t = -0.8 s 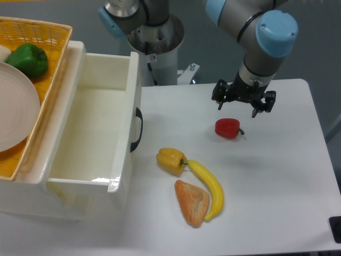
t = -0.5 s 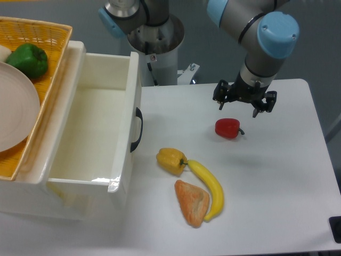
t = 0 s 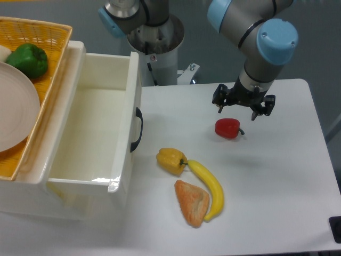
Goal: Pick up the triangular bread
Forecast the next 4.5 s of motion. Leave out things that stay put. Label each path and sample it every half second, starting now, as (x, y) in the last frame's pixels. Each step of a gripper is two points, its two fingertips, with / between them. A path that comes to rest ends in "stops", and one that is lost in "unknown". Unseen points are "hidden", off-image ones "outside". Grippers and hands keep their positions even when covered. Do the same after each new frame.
triangular bread: (192, 202) (192, 202) (192, 202) (192, 202) (192, 202) (192, 202) (193, 203) (194, 202) (204, 193) (214, 182)
gripper: (250, 118)/(220, 111) (250, 129)/(219, 125) (241, 151)/(212, 152) (228, 172)/(199, 174) (212, 187)/(184, 188) (204, 196)/(176, 196) (203, 197)/(178, 198) (194, 197)/(189, 198) (194, 194)/(194, 194) (223, 160)/(223, 160)

